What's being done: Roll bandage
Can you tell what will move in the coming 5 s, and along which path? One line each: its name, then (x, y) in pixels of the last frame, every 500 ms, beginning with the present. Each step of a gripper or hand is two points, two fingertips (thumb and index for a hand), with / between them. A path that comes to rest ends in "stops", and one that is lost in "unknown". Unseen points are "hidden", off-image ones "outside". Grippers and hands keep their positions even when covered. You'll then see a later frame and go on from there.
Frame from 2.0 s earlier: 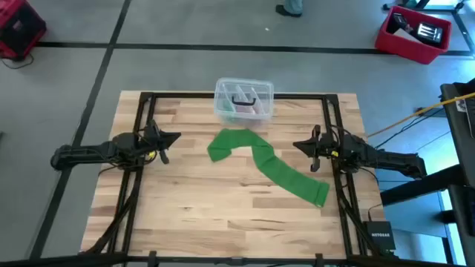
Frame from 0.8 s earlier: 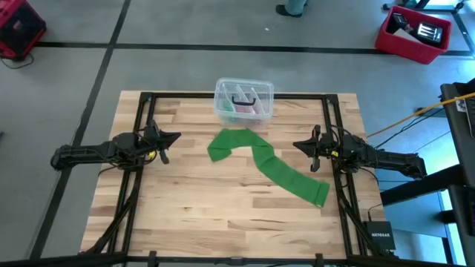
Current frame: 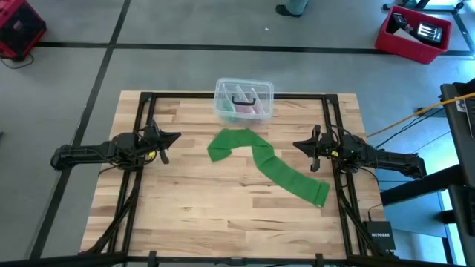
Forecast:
robot's left gripper: (182, 135)/(182, 135) (182, 135)/(182, 135) (182, 135)/(182, 135) (182, 135)/(182, 135) (182, 135)/(182, 135) (182, 135)/(182, 135) (182, 135)/(182, 135) (182, 133)/(182, 133) (200, 137)/(200, 137) (212, 144)/(212, 144) (213, 148)/(214, 152)
robot's right gripper: (293, 145)/(293, 144) (293, 145)/(293, 144) (293, 145)/(293, 144) (293, 145)/(293, 144) (294, 142)/(294, 142) (294, 145)/(294, 144) (294, 148)/(294, 147) (294, 139)/(294, 139) (278, 136)/(278, 135) (267, 138)/(268, 135) (264, 147)/(266, 140)

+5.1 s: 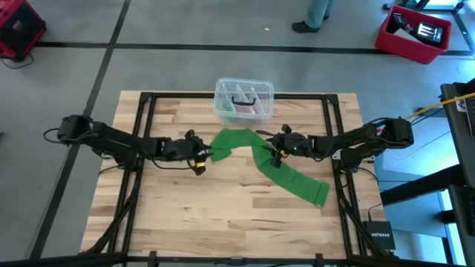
green bandage: (269, 163) (269, 163) (269, 163) (269, 163) (269, 164) (267, 165) (263, 165) (260, 165) (258, 174) stops
robot's left gripper: (212, 149)/(213, 154) (209, 145)/(211, 151) (211, 144)/(214, 150) (211, 147)/(211, 148) (211, 149)/(211, 149) (207, 144)/(207, 144) (186, 148)/(186, 148) (175, 155)/(175, 155) (173, 174)/(173, 174) (174, 154)/(174, 154) (168, 146)/(169, 146)
robot's right gripper: (264, 147)/(266, 140) (264, 147)/(266, 141) (264, 148)/(266, 141) (264, 148)/(266, 141) (270, 154)/(271, 148) (273, 170)/(273, 164) (280, 167)/(281, 160) (278, 168)/(280, 162) (278, 179)/(278, 172) stops

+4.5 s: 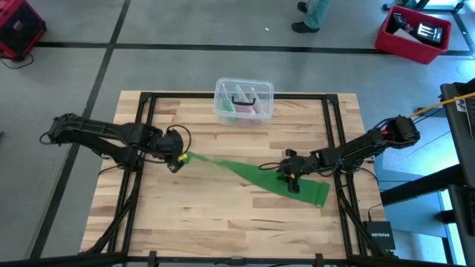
green bandage: (258, 174) (256, 172) (255, 171) (254, 171) (254, 171) (249, 173) stops
crumpled white wrapper: hidden hidden hidden hidden hidden hidden (423, 4) (432, 57) (428, 73) stops
hand on the left: outside outside outside outside outside outside outside outside outside (327, 5)/(323, 7) (312, 7)/(308, 11)
robot's left gripper: (174, 154)/(174, 154) (168, 146)/(169, 146) (160, 142)/(165, 147) (184, 155)/(188, 161) (185, 152)/(189, 158) (161, 160)/(164, 165) (171, 160)/(174, 166) (179, 159)/(182, 165) (163, 161)/(166, 167) (171, 156)/(174, 162) (171, 161)/(174, 166)

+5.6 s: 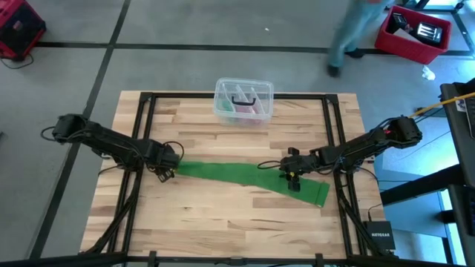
crumpled white wrapper: (428, 73) (428, 73) (428, 73) (415, 48) (394, 6) hidden (390, 41) hidden hidden hidden (249, 3)
hand on the left: (379, 1)/(373, 4) (386, 13)/(381, 18) (395, 12)/(390, 17) (397, 11)/(393, 16) (397, 8)/(394, 13) outside (390, 22)/(387, 33) (355, 24)/(351, 34) (295, 28)/(289, 35) outside outside
hand on the right: outside (421, 31)/(424, 36) (423, 64)/(427, 68) (414, 45)/(416, 49) (398, 4)/(396, 10) (422, 31)/(422, 37) (408, 40)/(405, 47) (363, 35)/(359, 43) (312, 29)/(312, 38) (338, 69)/(341, 76) (260, 43)/(255, 50)
robot's left gripper: (155, 161)/(158, 167) (165, 162)/(169, 167) (168, 150)/(172, 156) (163, 153)/(168, 157) (159, 153)/(164, 157) (159, 153)/(164, 158) stops
robot's right gripper: (283, 178)/(284, 171) (283, 178)/(283, 171) (277, 175)/(278, 168) (280, 176)/(280, 169) (284, 176)/(285, 169) (282, 178)/(282, 171) (241, 164)/(241, 157) (208, 166)/(209, 159) (230, 170)/(230, 163) (226, 171)/(225, 164) (216, 169)/(216, 162)

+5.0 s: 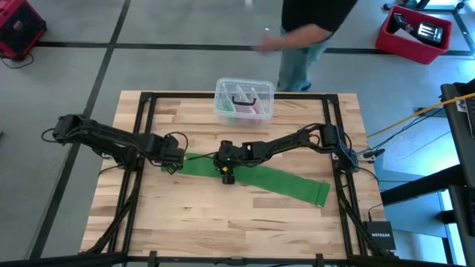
crumpled white wrapper: (249, 3) hidden hidden hidden hidden (274, 20) hidden hidden hidden hidden hidden
hand on the left: outside outside outside (254, 19)/(248, 25) outside (272, 19)/(269, 27) outside (357, 32)/(355, 42) (353, 35)/(350, 44) (323, 36)/(320, 43) (270, 43)/(263, 50)
hand on the right: (260, 43)/(255, 50) (290, 81)/(291, 88) (272, 56)/(271, 63) (292, 31)/(292, 38) (323, 31)/(325, 40) (320, 15)/(320, 26) (377, 20)/(380, 28) (350, 36)/(352, 45) (346, 43)/(349, 51) (354, 42)/(357, 49) (376, 34)/(379, 41)
robot's left gripper: (163, 152)/(167, 157) (187, 160)/(190, 166) (178, 161)/(181, 167) (176, 164)/(180, 169) (188, 160)/(191, 167) (199, 162)/(202, 168) (202, 164)/(205, 171) (202, 163)/(205, 169) (202, 162)/(205, 169) (202, 161)/(205, 168) (213, 163)/(216, 170)
robot's right gripper: (216, 169)/(216, 162) (240, 171)/(239, 163) (281, 189)/(281, 181) (278, 189)/(278, 181) (299, 207)/(299, 199) (310, 214)/(311, 204) (319, 212)/(322, 200) (318, 205)/(321, 195) (318, 199)/(319, 196) (317, 197)/(317, 197) (302, 200)/(302, 200)

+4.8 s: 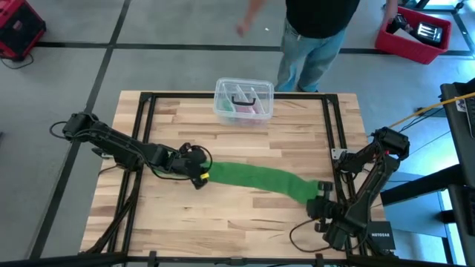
green bandage: (240, 174) (231, 174) (222, 173) (221, 173) (221, 173) (221, 173) (221, 173) (224, 176) stops
crumpled white wrapper: hidden (295, 68) (266, 36) (331, 34) (381, 33) (373, 42) (399, 28) hidden hidden (240, 19) hidden
hand on the left: (247, 31)/(241, 37) (304, 62)/(297, 69) (266, 36)/(261, 43) (321, 35)/(317, 43) (275, 40)/(269, 46) (293, 47)/(287, 53) (260, 30)/(253, 36) (303, 42)/(298, 49) (320, 44)/(315, 51) (266, 23)/(258, 28) (337, 42)/(333, 50)
hand on the right: (385, 23)/(387, 30) (362, 50)/(366, 57) (393, 19)/(397, 25) (376, 26)/(380, 34) (377, 32)/(380, 39) (373, 40)/(376, 47) (396, 24)/(403, 31) (382, 37)/(388, 46) (375, 41)/(379, 50) (385, 18)/(389, 24) (373, 41)/(376, 47)
robot's left gripper: (206, 162)/(209, 168) (230, 168)/(232, 174) (254, 173)/(255, 180) (260, 176)/(261, 183) (260, 181)/(260, 188) (260, 185)/(259, 191) (259, 188)/(258, 194) (257, 179)/(257, 185) (254, 183)/(255, 190) (259, 194)/(259, 200) (262, 199)/(262, 205)
robot's right gripper: (310, 200)/(310, 200) (288, 206)/(288, 206) (275, 208)/(275, 208) (274, 209)/(274, 209) (273, 210)/(273, 210) (273, 210)/(273, 210) (272, 209)/(272, 209) (274, 215)/(274, 215) (277, 225)/(277, 218) (274, 238)/(273, 228) (274, 241)/(272, 233)

